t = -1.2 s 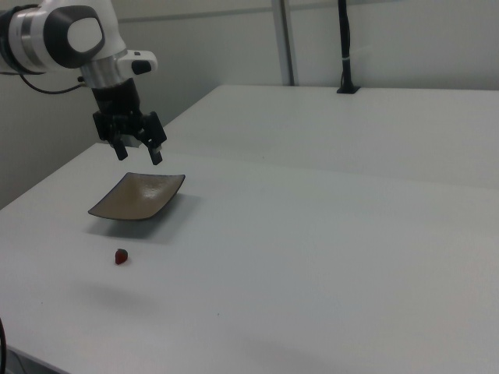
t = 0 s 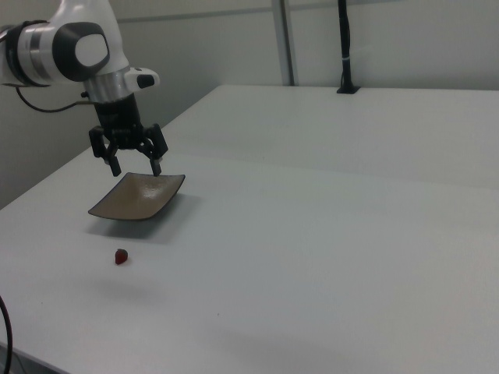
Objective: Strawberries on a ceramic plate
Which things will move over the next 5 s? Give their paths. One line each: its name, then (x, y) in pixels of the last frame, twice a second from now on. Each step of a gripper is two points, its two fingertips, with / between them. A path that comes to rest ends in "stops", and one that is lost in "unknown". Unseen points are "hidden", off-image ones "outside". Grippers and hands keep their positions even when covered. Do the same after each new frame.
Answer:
small red strawberry: (121, 256) (121, 256) (121, 256) (121, 256) (121, 256) (121, 256) (121, 256) (122, 255) (125, 225) (128, 196) (136, 182)
gripper: (157, 175)/(120, 176) (154, 191)/(113, 197) (144, 212)/(104, 219) (139, 231)/(100, 239) (136, 243)/(100, 250) (136, 249)/(101, 256) (135, 255)/(105, 260) (130, 258)/(117, 261) (130, 252)/(119, 254) (135, 204)/(123, 207) (143, 181)/(132, 182)

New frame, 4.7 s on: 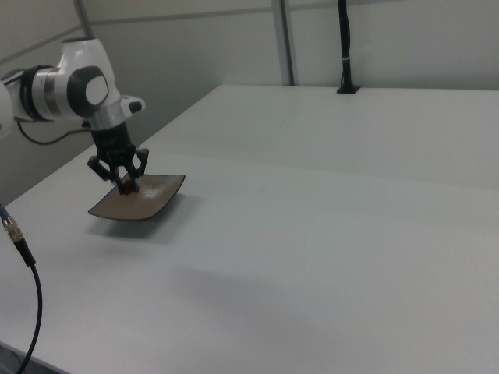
small red strawberry: (129, 187) (140, 180) (143, 186) (143, 191) (144, 196) stops
gripper: (137, 191)/(125, 192) (146, 181)/(135, 181) (150, 190)/(140, 189) (150, 201)/(141, 199) (151, 199)/(142, 196) (156, 193)/(131, 185) (148, 164)/(121, 157) (146, 147)/(118, 140) (153, 156)/(126, 146) (171, 154)/(140, 145) (180, 148)/(147, 142)

